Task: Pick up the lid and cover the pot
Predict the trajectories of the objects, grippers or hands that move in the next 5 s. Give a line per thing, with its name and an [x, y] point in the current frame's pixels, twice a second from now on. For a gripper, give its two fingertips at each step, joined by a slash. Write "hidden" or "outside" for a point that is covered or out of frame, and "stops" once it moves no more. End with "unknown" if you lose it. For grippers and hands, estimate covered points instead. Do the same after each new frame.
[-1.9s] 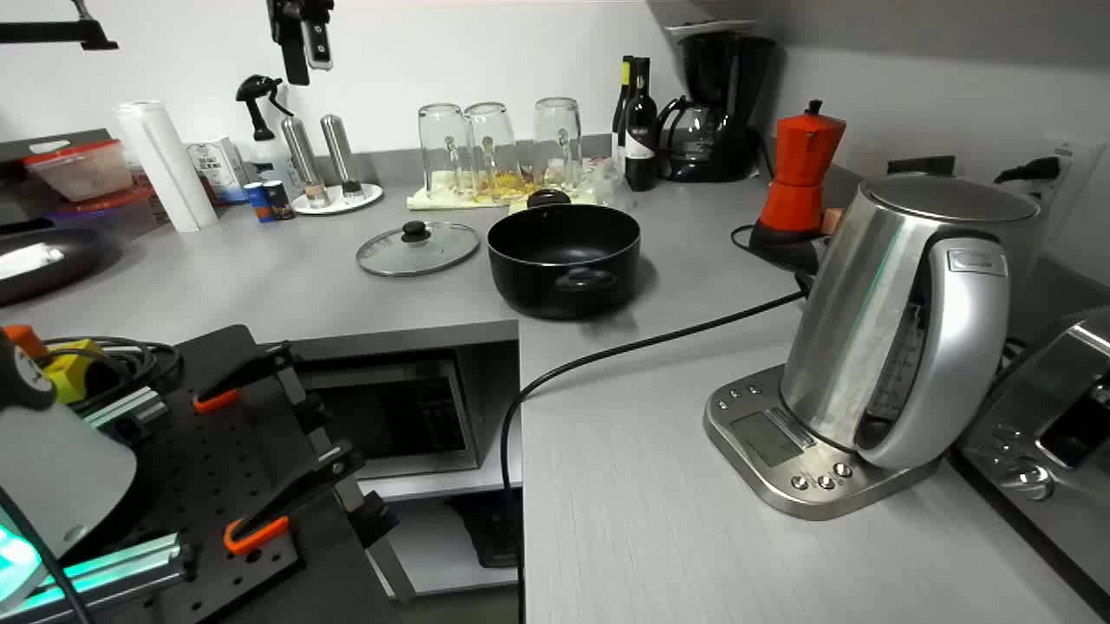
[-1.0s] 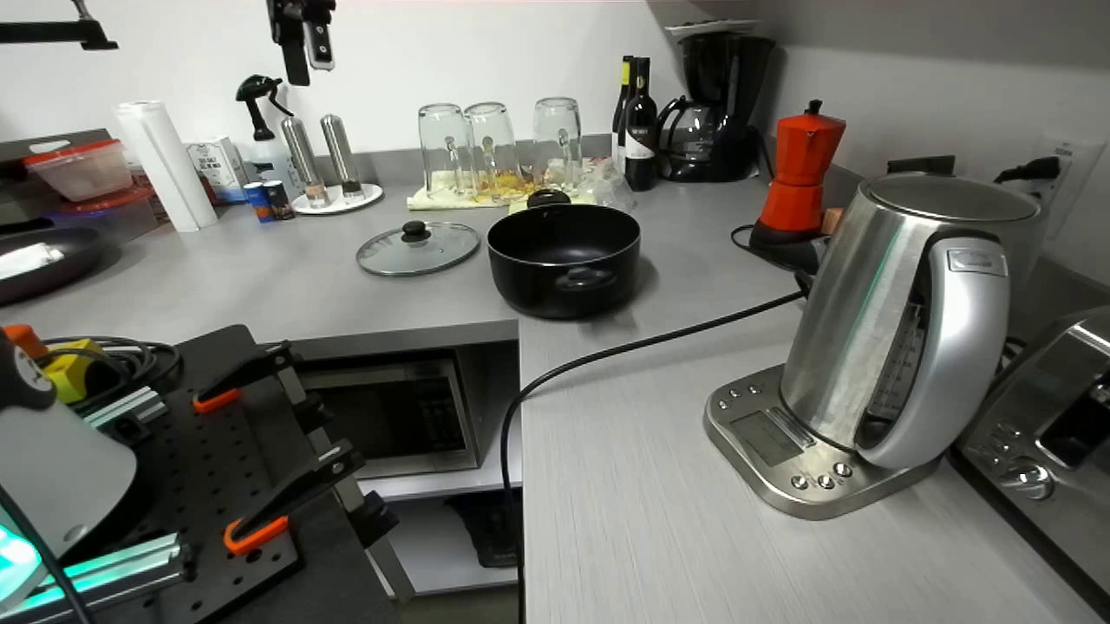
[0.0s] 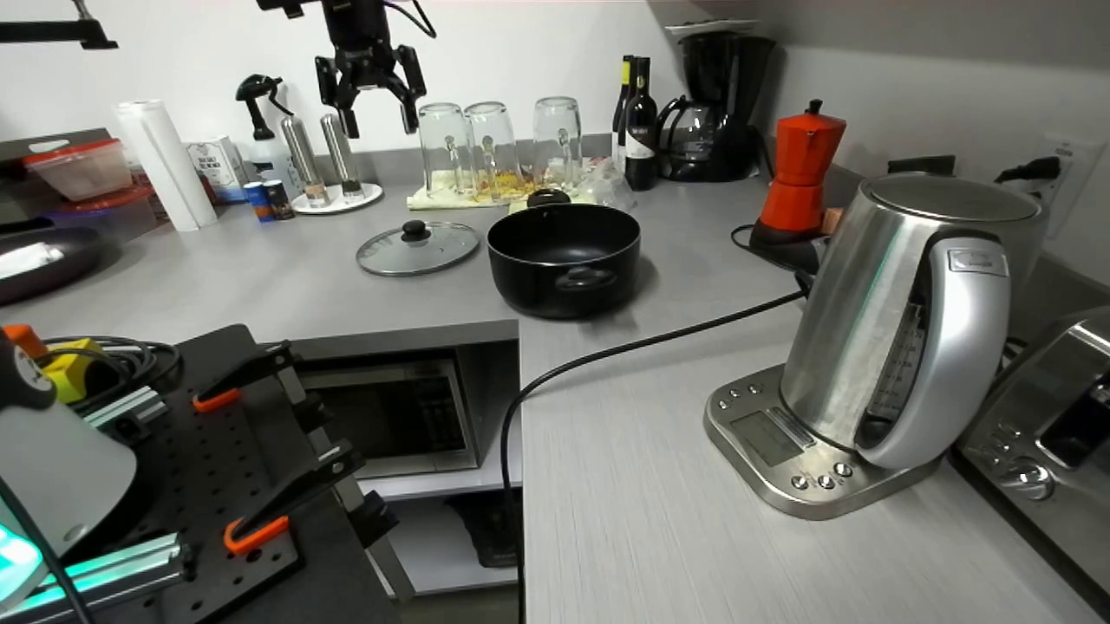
glass lid with black knob: [418, 246] [418, 246] [418, 246] [418, 246] [418, 246] [418, 246] [419, 245] [421, 241] [416, 221] [418, 188] [456, 153]
gripper: [411, 134]/[359, 139] [430, 169]/[377, 176] [433, 200]/[385, 209] [432, 209]/[389, 219] [430, 211]/[390, 220] [433, 226]/[394, 235] [431, 228]/[404, 235] [429, 221]/[410, 226] [422, 210]/[403, 216] [422, 167]/[402, 174] [460, 127]/[437, 136]

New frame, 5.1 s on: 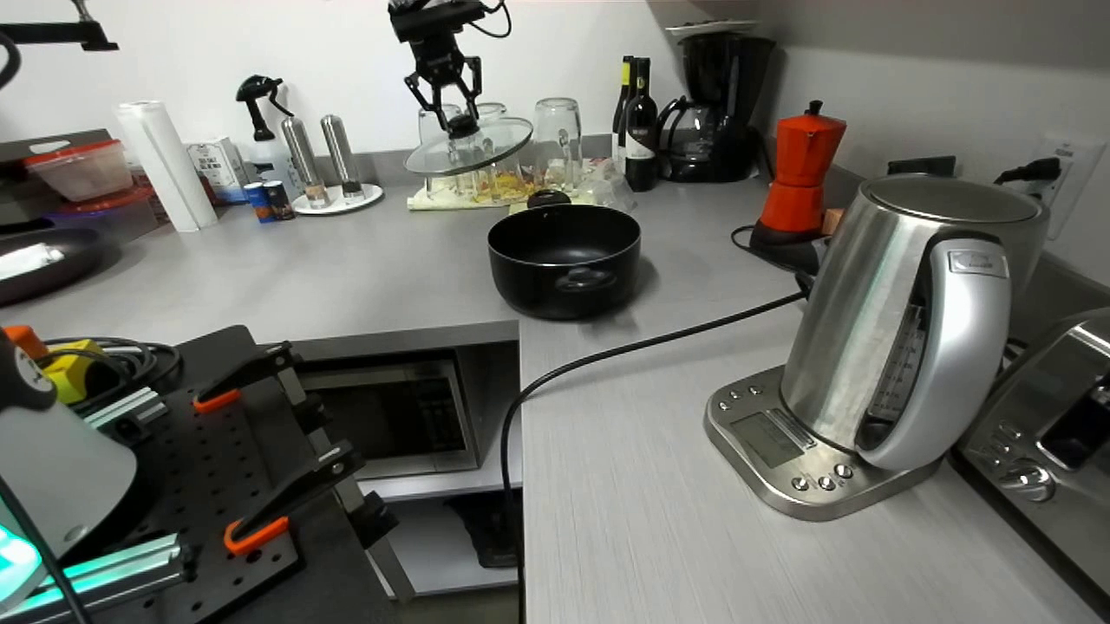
glass lid with black knob: [468, 146] [519, 149] [552, 170] [566, 193] [568, 209] [573, 216] [574, 216] [570, 215] [561, 217] stops
gripper: [474, 122]/[451, 130] [527, 124]/[502, 129] [568, 146]/[541, 148] [577, 173]/[550, 174] [580, 189]/[554, 188] [586, 199]/[561, 197] [586, 198]/[560, 195] [581, 195]/[556, 192] [573, 196]/[547, 193] stops

